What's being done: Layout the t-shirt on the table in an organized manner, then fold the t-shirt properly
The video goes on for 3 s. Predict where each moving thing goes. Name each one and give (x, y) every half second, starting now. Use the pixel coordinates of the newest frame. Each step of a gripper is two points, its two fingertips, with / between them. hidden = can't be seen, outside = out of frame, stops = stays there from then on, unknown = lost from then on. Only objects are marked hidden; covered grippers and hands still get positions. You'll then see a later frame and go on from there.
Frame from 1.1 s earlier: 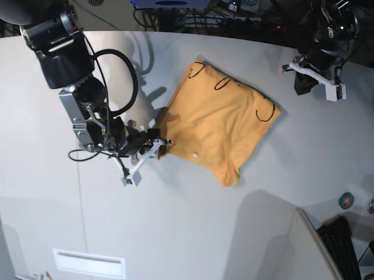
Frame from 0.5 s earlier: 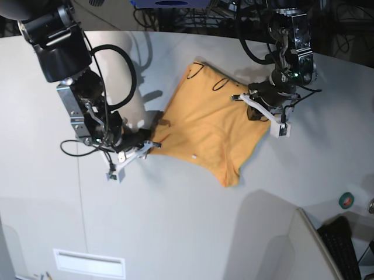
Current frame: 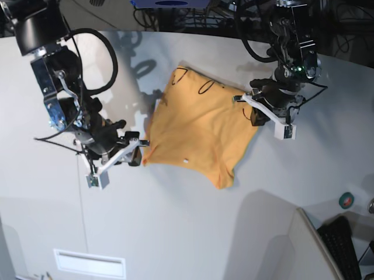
orange t-shirt: (205, 125) (205, 125) (196, 126) stops
robot's left gripper: (256, 123)/(256, 123) (291, 125)/(290, 125) (256, 111)/(256, 111) (276, 91)/(276, 91) (244, 12)/(244, 12) outside outside
robot's right gripper: (136, 168)/(121, 166) (132, 117)/(132, 117) (131, 105)/(131, 105) (109, 90)/(109, 90) (87, 3)/(87, 3) outside outside

